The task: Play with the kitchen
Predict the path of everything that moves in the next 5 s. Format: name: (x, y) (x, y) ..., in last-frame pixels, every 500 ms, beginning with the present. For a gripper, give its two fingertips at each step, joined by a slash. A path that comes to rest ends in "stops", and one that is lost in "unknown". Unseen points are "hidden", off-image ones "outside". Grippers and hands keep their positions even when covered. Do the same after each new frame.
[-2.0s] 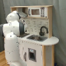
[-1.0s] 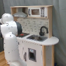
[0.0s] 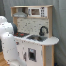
white robot gripper: outside outside outside outside outside outside outside (4, 36)/(2, 36) (6, 35)/(4, 35) (9, 35)/(6, 35) (10, 34)/(8, 34)

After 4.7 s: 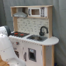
white robot gripper: (9, 35)/(7, 35) (11, 34)/(8, 34) (12, 34)/(10, 34) (13, 34)/(11, 34) (13, 34)/(11, 34) (13, 34)/(11, 34) (13, 34)/(11, 34) stops

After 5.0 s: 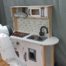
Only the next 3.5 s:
white robot gripper: (13, 33)/(11, 34) (13, 33)/(10, 34) (11, 34)/(9, 34) (10, 34)/(7, 34) (9, 34)/(6, 34) (8, 34)/(6, 34) stops

